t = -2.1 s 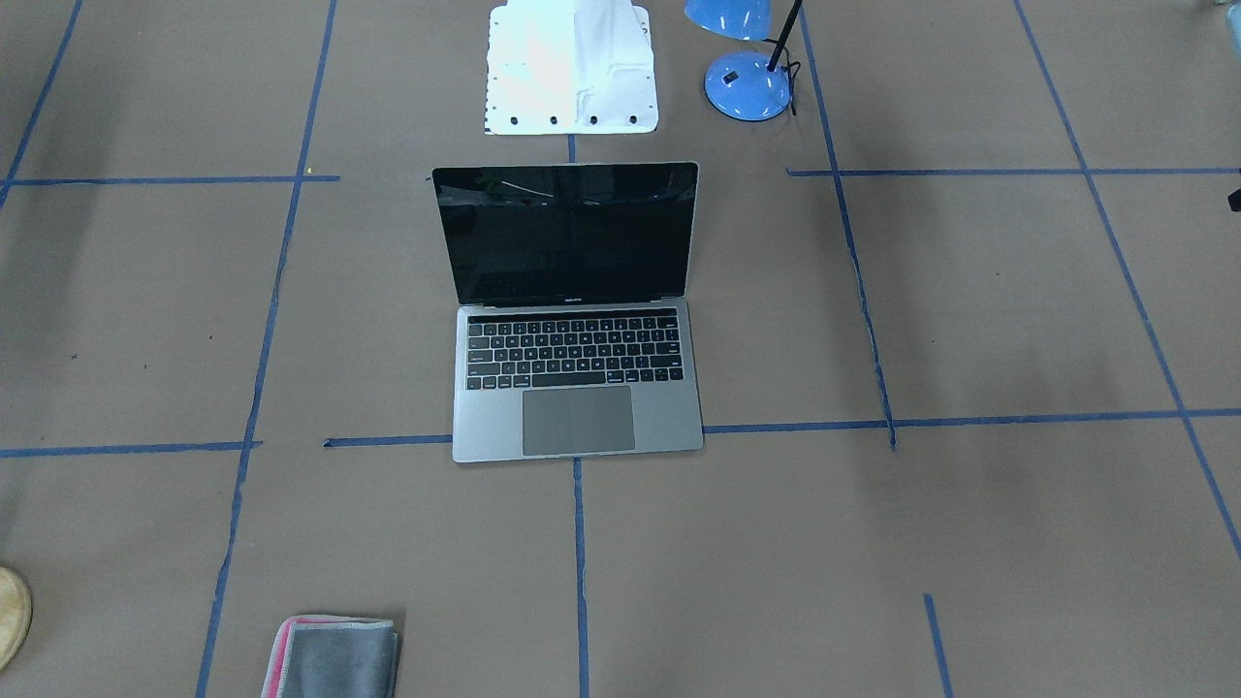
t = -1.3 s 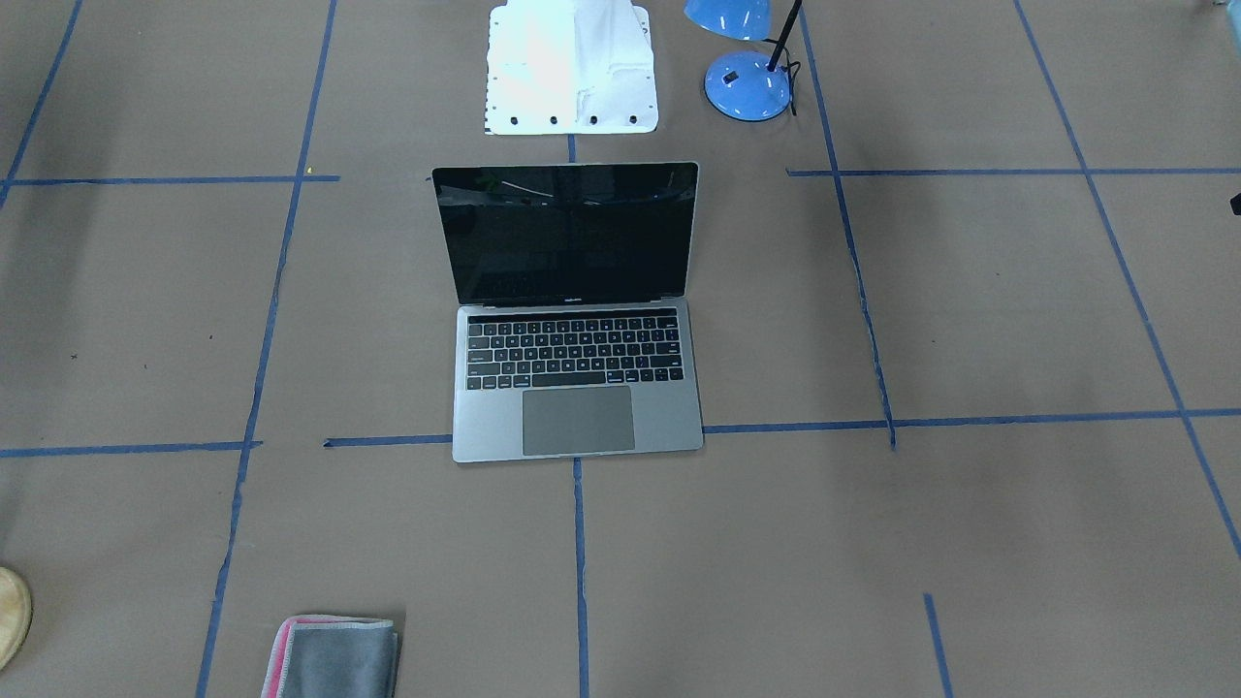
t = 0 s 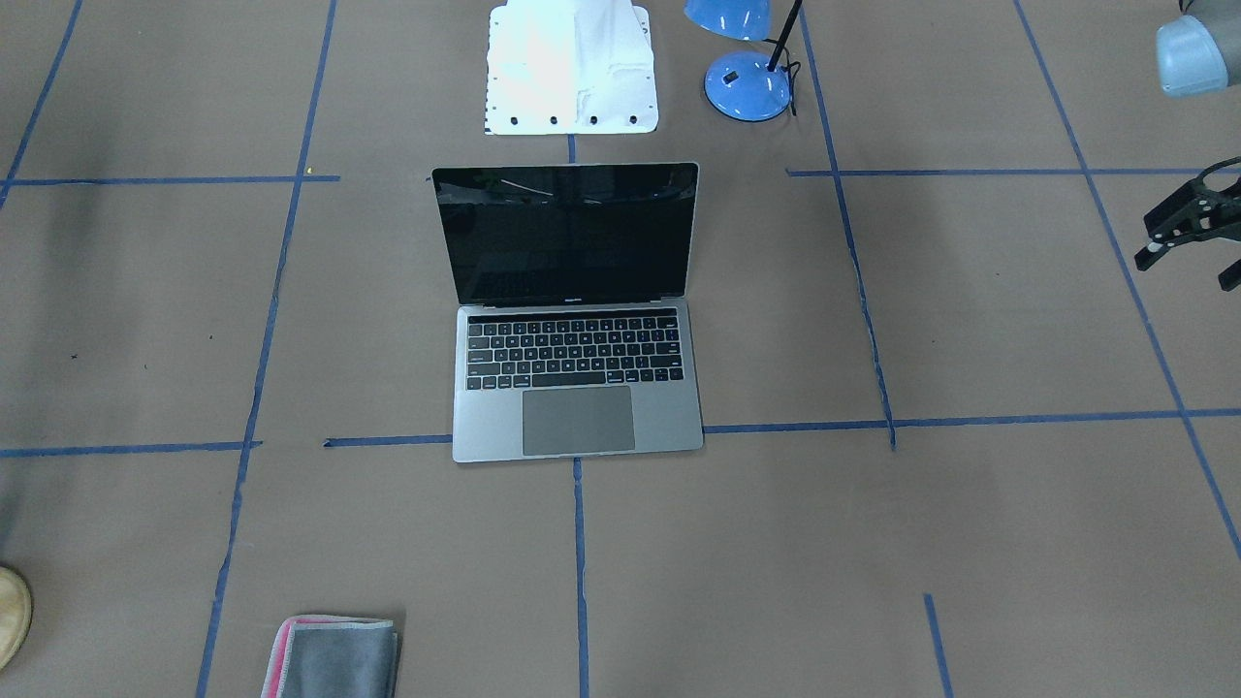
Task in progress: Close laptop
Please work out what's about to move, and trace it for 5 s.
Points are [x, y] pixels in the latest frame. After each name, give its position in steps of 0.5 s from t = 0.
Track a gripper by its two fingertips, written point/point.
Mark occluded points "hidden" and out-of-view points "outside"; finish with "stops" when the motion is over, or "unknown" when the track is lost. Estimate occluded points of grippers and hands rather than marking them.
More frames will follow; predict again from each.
robot's left gripper: [1222, 285]/[1144, 266] [1094, 280]/[1030, 261] [981, 267]/[923, 246] [881, 236]/[824, 208] [801, 219]/[767, 201] [719, 200]/[719, 199] [681, 189]/[680, 189] [663, 182]/[663, 182] [660, 180]/[660, 180] [661, 183]/[661, 182] [671, 195]/[670, 195]
robot's right gripper: outside [117, 215]/[59, 248] [254, 191]/[203, 224] [363, 162]/[318, 194] [412, 138]/[385, 160] [446, 141]/[445, 142] [467, 143]/[467, 143] [480, 148]/[480, 148] [472, 165]/[472, 165] [473, 180]/[473, 180] [468, 188]/[468, 188]

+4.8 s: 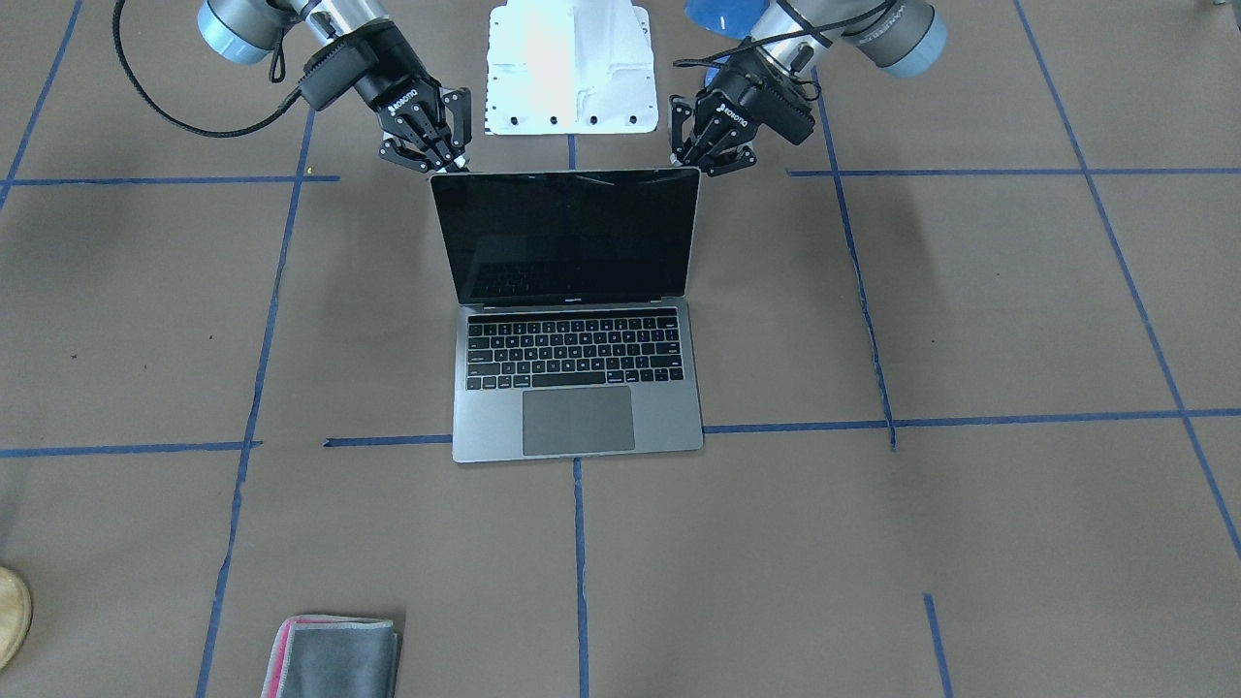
silver laptop: [570, 316] [571, 325] [571, 333] [572, 342] [573, 358] [574, 374] stops
robot's left gripper: [667, 190]/[666, 189] [675, 206]/[675, 205] [676, 221]/[675, 221] [679, 236]/[679, 236] [679, 261]/[679, 261] [683, 287]/[683, 287] [684, 314]/[684, 314] [686, 355]/[686, 355] [678, 398]/[677, 398] [688, 399]/[672, 399] [730, 379]/[669, 379]
robot's right gripper: [471, 184]/[471, 184] [461, 196]/[461, 196] [463, 211]/[463, 211] [457, 229]/[457, 229] [469, 260]/[469, 260] [461, 303]/[461, 303] [462, 331]/[462, 331] [464, 359]/[464, 359] [468, 385]/[468, 385] [459, 381]/[451, 380] [467, 359]/[408, 359]

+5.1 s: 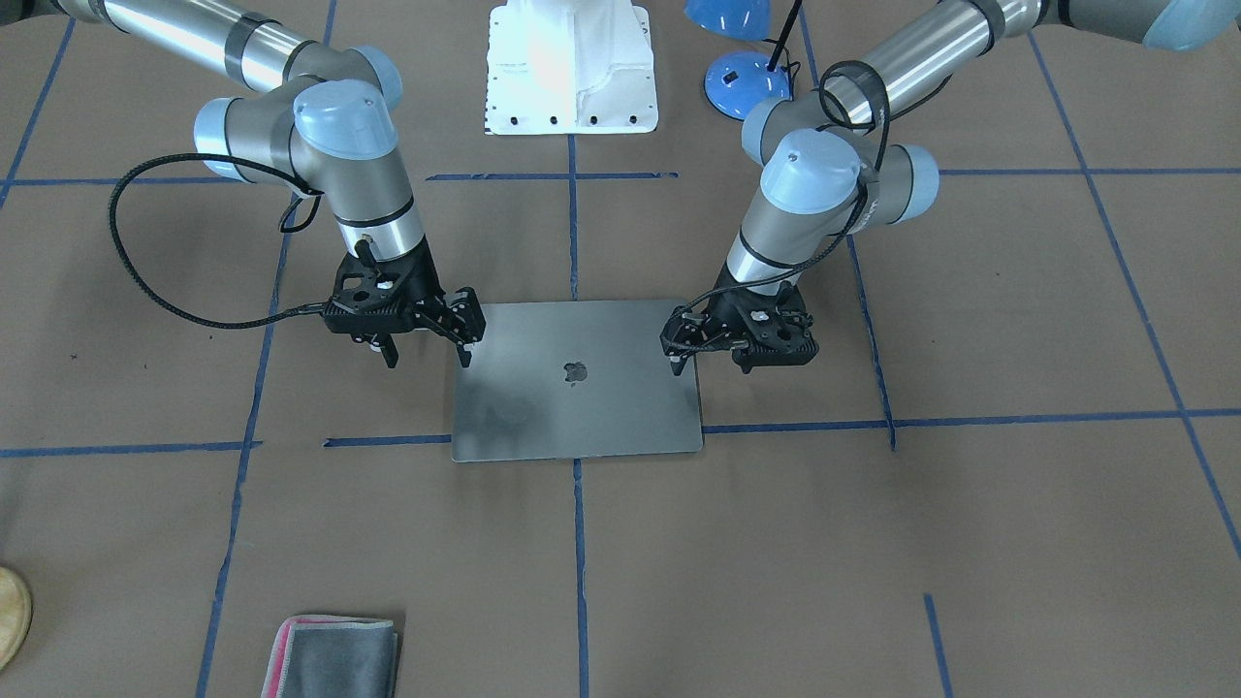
robot's left gripper: [741, 368]/[678, 369] [831, 304]/[763, 305] [1021, 266]/[946, 256] outside/[1161, 224] outside outside/[1234, 165] outside/[1238, 173] outside stops
robot's right gripper: [462, 357]/[397, 359] [371, 338]/[295, 349] [177, 331]/[92, 353] outside outside outside outside stops

